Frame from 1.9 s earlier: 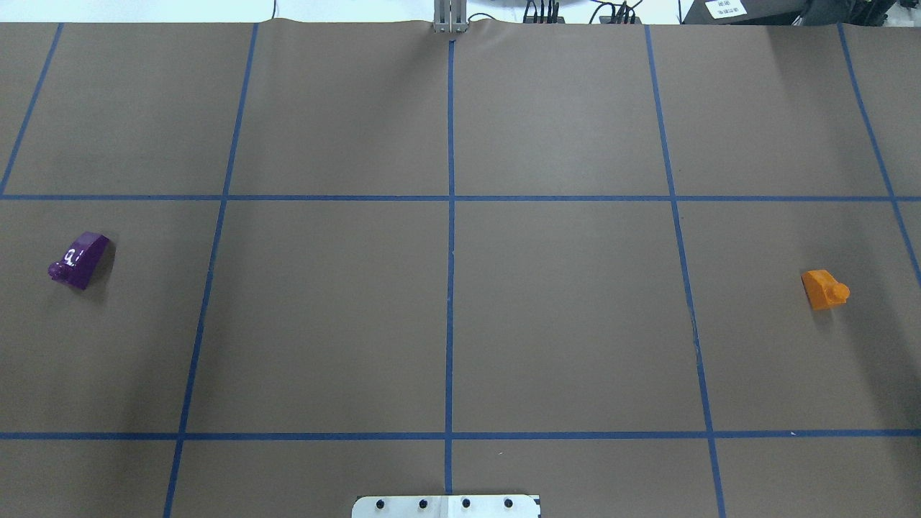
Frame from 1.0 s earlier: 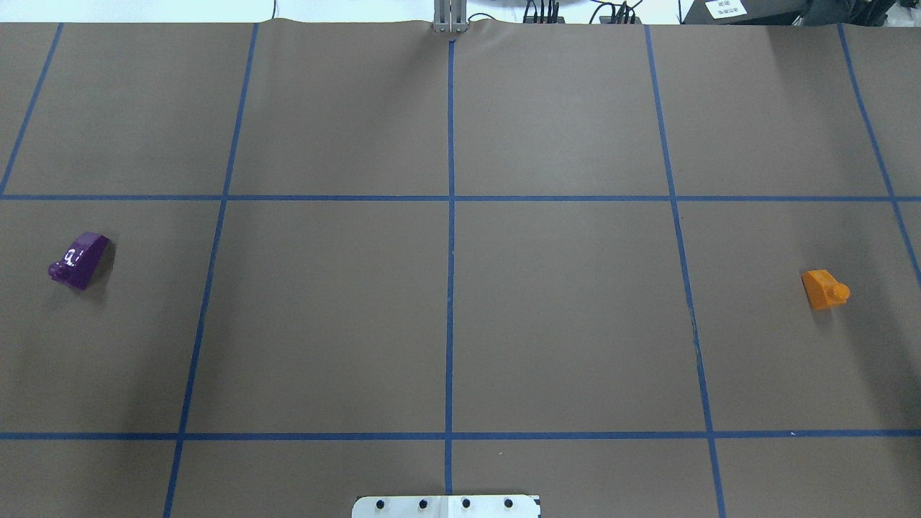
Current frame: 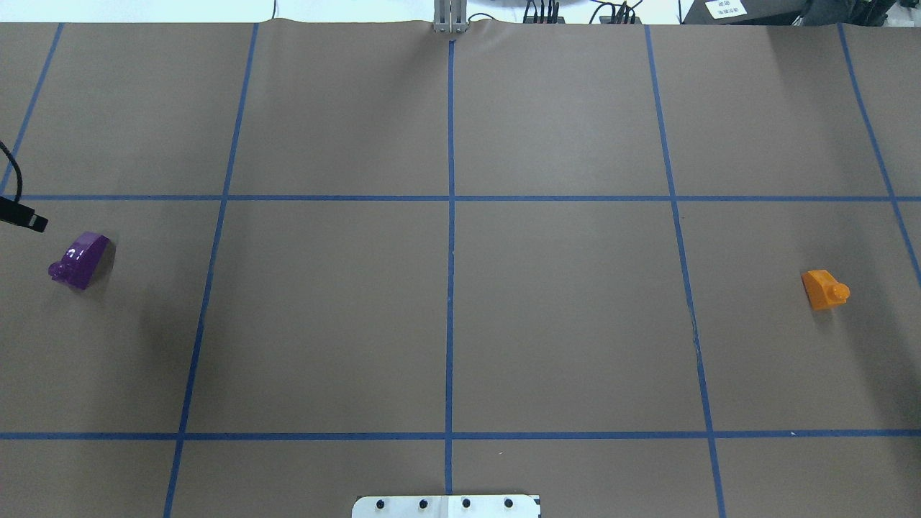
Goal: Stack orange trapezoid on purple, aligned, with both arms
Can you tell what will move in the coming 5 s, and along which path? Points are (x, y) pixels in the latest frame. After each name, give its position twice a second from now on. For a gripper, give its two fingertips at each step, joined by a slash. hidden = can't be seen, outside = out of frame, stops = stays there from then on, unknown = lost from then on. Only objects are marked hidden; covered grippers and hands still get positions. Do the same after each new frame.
purple trapezoid block: (81, 260) (81, 260) (81, 260) (81, 260) (92, 253) (134, 234) (221, 241) (371, 266) (445, 275) (452, 276) (452, 281)
robot's left gripper: outside/(40, 225) (54, 247)/(100, 259) (59, 261)/(100, 273) (62, 265)/(94, 275) (71, 261)/(88, 266) (96, 242)/(115, 244) (236, 256)/(258, 256) (389, 290)/(411, 292) (442, 282)/(463, 283) (444, 286)/(464, 288) (443, 291)/(463, 292)

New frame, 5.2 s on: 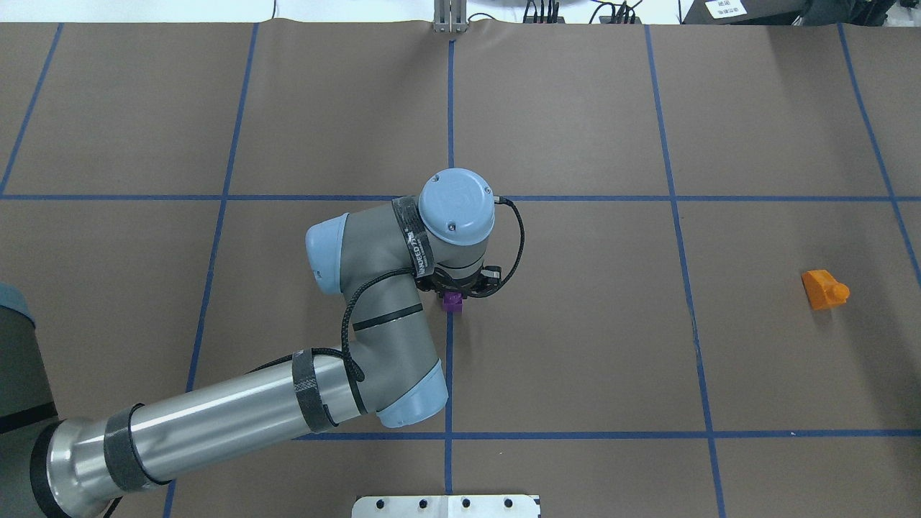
robot's left gripper: (443, 293)/(463, 294) (441, 295)/(467, 297) (424, 280)/(480, 283) (312, 246)/(373, 262) (145, 188)/(200, 216) (106, 178)/(157, 211) (96, 177)/(145, 210) stops
robot's right gripper: outside outside outside outside (867, 247)/outside (839, 267)/(889, 263) (821, 283)/(871, 278) (808, 293)/(854, 288) (805, 291)/(830, 287) stops

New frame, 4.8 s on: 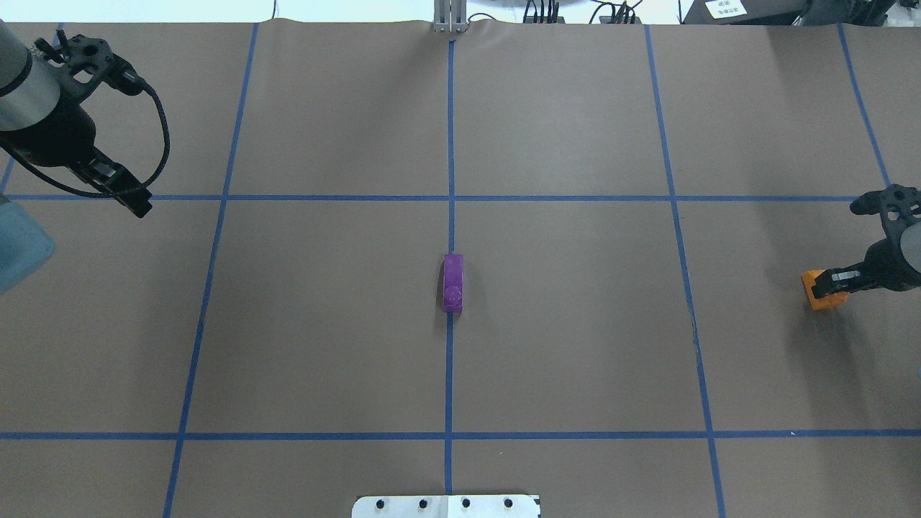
orange trapezoid block: (825, 289) (819, 284) (766, 246) (667, 223) (580, 235) (501, 253) (465, 269) (464, 281) (458, 288) (456, 284) (454, 280)
robot's left gripper: (95, 178)/(145, 211) (95, 178)/(144, 211) (64, 170)/(117, 200) (3, 156)/(59, 179) outside/(40, 180) stops
robot's right gripper: (807, 295)/(830, 292) (804, 292)/(822, 290) (751, 252)/(769, 250) (647, 227)/(668, 228) (534, 241)/(556, 244) (460, 260)/(482, 264) (448, 276)/(470, 278) (450, 286)/(471, 285) (446, 294)/(467, 293) (444, 288)/(465, 286) (441, 283)/(462, 282)

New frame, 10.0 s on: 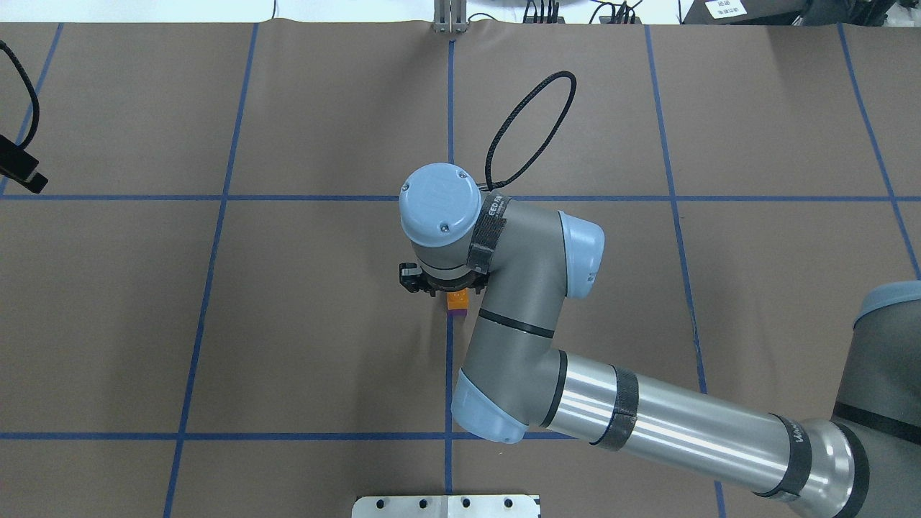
robot's left gripper: outside/(40, 186) outside/(40, 185) outside/(39, 185) outside/(12, 175) outside outside outside outside outside stops
robot's right gripper: (434, 292)/(473, 289) (424, 283)/(480, 280) (492, 232)/(551, 230) (648, 181)/(706, 169) (843, 169)/(896, 147) outside outside outside outside stops

